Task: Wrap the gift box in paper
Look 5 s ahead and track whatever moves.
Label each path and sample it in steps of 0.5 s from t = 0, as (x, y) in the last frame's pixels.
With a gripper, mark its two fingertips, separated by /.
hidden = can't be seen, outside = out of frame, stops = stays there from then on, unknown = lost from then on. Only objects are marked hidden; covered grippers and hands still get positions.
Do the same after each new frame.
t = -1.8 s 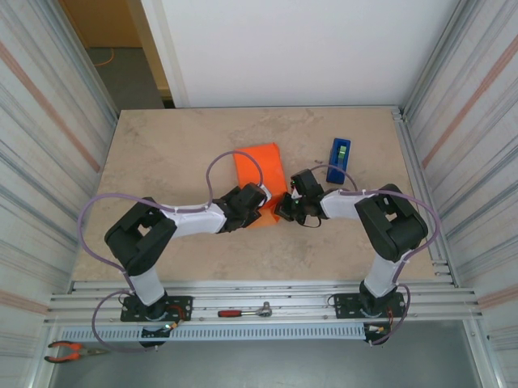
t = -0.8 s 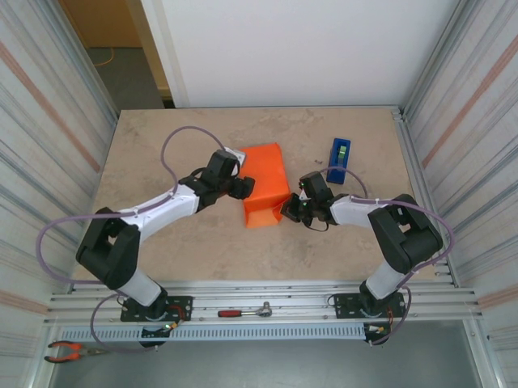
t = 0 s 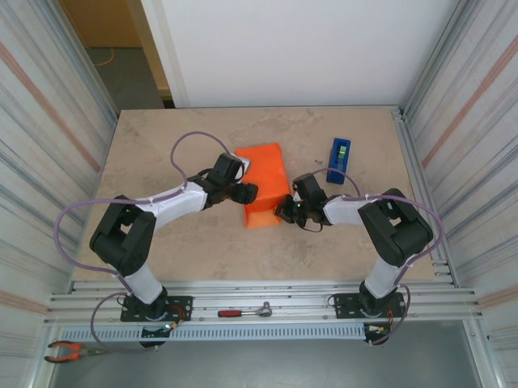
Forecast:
robot's left gripper: (233, 184)/(253, 191) (234, 184)/(252, 191) (235, 171)/(255, 178) (238, 173)/(257, 181) (238, 176)/(257, 184) (239, 176)/(257, 184) (240, 177)/(259, 185) (227, 173)/(248, 177) (211, 192)/(232, 191) (210, 200)/(230, 198) (217, 210)/(230, 208)
robot's right gripper: (276, 213)/(276, 213) (274, 220)/(274, 220) (300, 203)/(300, 203) (283, 207)/(284, 207) (278, 205)/(279, 205) (277, 213)/(278, 213) (282, 215)/(282, 216) (285, 208)/(286, 208) (280, 209)/(281, 209) (276, 212)/(276, 212) (276, 215)/(276, 215)

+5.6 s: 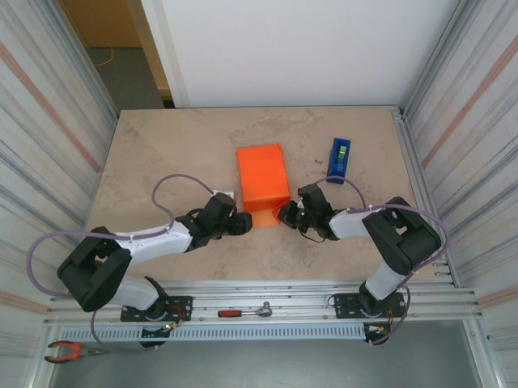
robot's left gripper: (234, 220)/(249, 220) (239, 223)/(249, 223) (244, 222)/(250, 222) (248, 218)/(250, 218) (256, 211)/(257, 211) (261, 208)/(267, 208) (252, 204)/(268, 204) (252, 217)/(253, 217) (264, 215)/(264, 215) (267, 214)/(267, 214) (244, 189)/(252, 189)
robot's right gripper: (278, 215)/(278, 215) (278, 215)/(278, 215) (278, 215)/(278, 215) (278, 215)/(278, 215) (279, 216)/(279, 217) (279, 218)/(279, 218) (279, 218)/(279, 218) (279, 218)/(279, 218) (279, 218)/(279, 218) (278, 219)/(278, 219) (298, 195)/(299, 195)

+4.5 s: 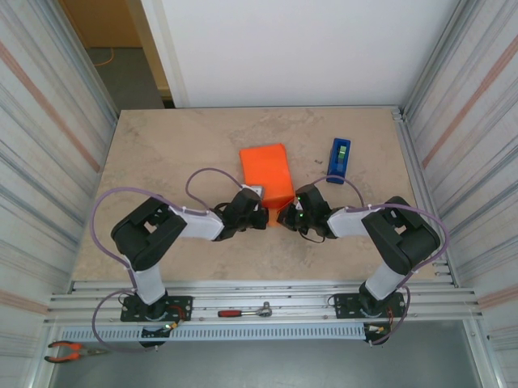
gift box in orange wrapping paper: (267, 182) (267, 182) (267, 183) (267, 187) (268, 190) (271, 191) (274, 192) stops
robot's left gripper: (267, 214)/(267, 214) (243, 189)/(252, 188) (241, 181)/(254, 178) (246, 185)/(258, 183) (247, 195)/(260, 193) (242, 183)/(256, 182) (246, 186)/(261, 186) (250, 190)/(265, 190) (251, 191)/(266, 192) (253, 188)/(268, 189) (253, 186)/(267, 187)
robot's right gripper: (278, 219)/(278, 219) (299, 194)/(299, 194) (304, 179)/(304, 179) (292, 189)/(293, 190) (298, 194)/(298, 195) (309, 213)/(309, 213) (300, 222)/(300, 222) (291, 219)/(291, 219) (288, 221)/(288, 221) (289, 221)/(289, 221) (274, 226)/(274, 226)

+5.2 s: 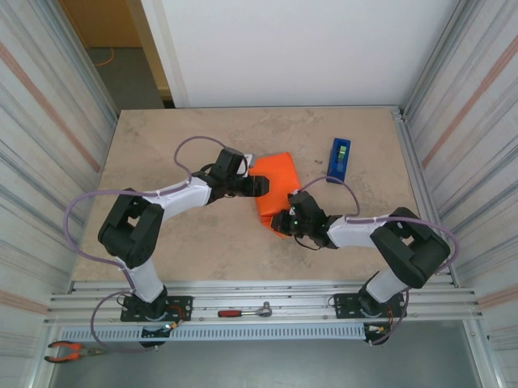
robot's left gripper: (253, 186)/(267, 187) (253, 186)/(268, 186) (253, 184)/(268, 184) (249, 176)/(264, 177) (242, 173)/(259, 173) (235, 184)/(257, 185) (227, 207)/(250, 208) (229, 210)/(251, 210) stops
robot's right gripper: (272, 222)/(272, 222) (271, 221)/(272, 221) (275, 225)/(275, 225) (274, 223)/(275, 223) (298, 212)/(299, 213) (307, 216)/(315, 222) (304, 229)/(305, 229) (300, 228)/(301, 228) (295, 231)/(295, 231) (292, 234)/(293, 234) (293, 224)/(293, 224)

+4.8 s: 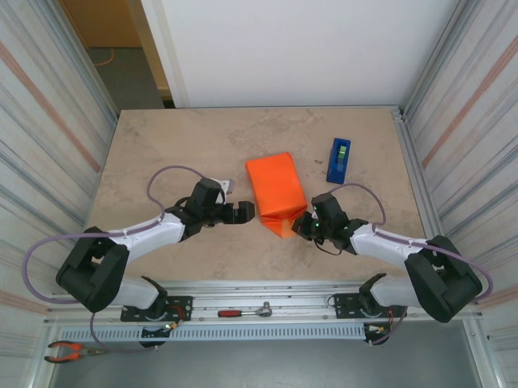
robot's left gripper: (231, 210)/(253, 210) (231, 210)/(253, 210) (231, 210)/(253, 210) (231, 210)/(253, 210) (231, 210)/(253, 210) (232, 210)/(254, 211) (251, 222)/(256, 224) (271, 245)/(275, 248) (280, 238)/(284, 241) (277, 223)/(282, 226) (275, 222)/(280, 224)
robot's right gripper: (293, 226)/(293, 226) (293, 227)/(293, 227) (292, 222)/(300, 227) (294, 229)/(300, 232) (294, 230)/(298, 232) (296, 232)/(296, 232) (293, 221)/(293, 221) (293, 222)/(293, 222) (293, 222)/(293, 222) (298, 214)/(305, 219) (297, 228)/(297, 229)

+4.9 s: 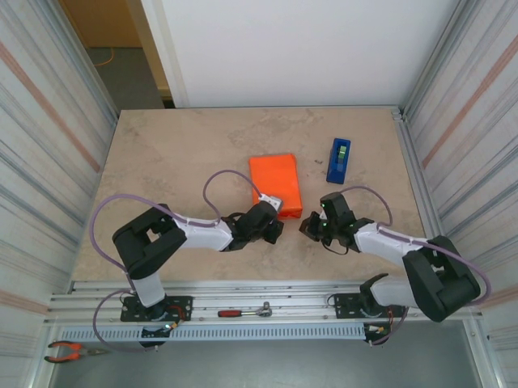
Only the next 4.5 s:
robot's left gripper: (274, 222)/(280, 225) (274, 219)/(280, 222) (250, 180)/(274, 191) (251, 171)/(269, 194) (265, 184)/(275, 211) (264, 185)/(274, 212) (264, 189)/(272, 214) (266, 191)/(271, 205) stops
robot's right gripper: (300, 228)/(301, 228) (289, 220)/(290, 221) (287, 213)/(288, 213) (288, 207)/(288, 207) (287, 207)/(288, 207) (287, 206)/(287, 206) (287, 206)/(287, 207) (287, 206)/(288, 207) (325, 176)/(335, 187) (356, 162)/(361, 173)

